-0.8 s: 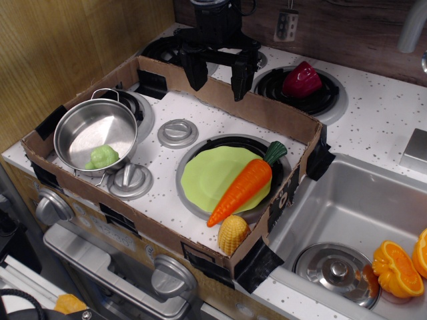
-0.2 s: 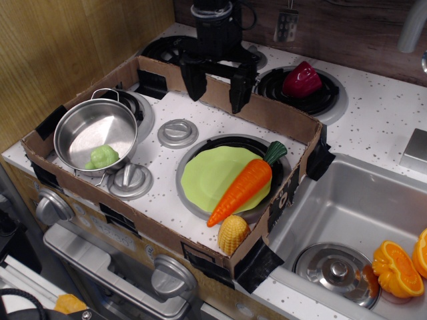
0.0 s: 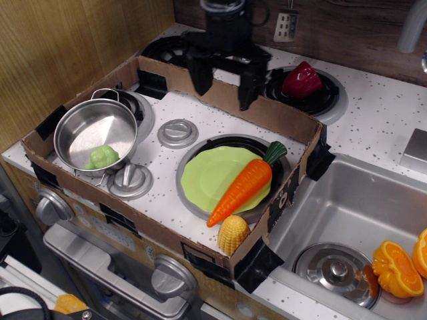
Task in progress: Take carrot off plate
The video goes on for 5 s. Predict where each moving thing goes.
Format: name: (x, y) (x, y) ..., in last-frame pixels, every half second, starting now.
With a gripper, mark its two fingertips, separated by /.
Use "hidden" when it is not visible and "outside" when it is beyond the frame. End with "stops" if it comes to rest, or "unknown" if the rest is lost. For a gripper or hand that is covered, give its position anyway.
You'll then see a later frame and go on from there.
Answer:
orange toy carrot: (246, 183) (246, 183) (246, 183) (246, 183) (244, 182) (243, 180) (248, 153) (239, 112) (222, 96) (203, 93) (181, 98)
black robot gripper: (202, 94)/(244, 110) (219, 123)/(264, 142) (229, 149)/(276, 171) (227, 165)/(272, 188) (224, 181)/(260, 199) (224, 186)/(253, 202) (234, 160)/(261, 172) (228, 114)/(246, 129) (216, 96)/(222, 112) (198, 90)/(198, 107) (178, 96)/(175, 112)

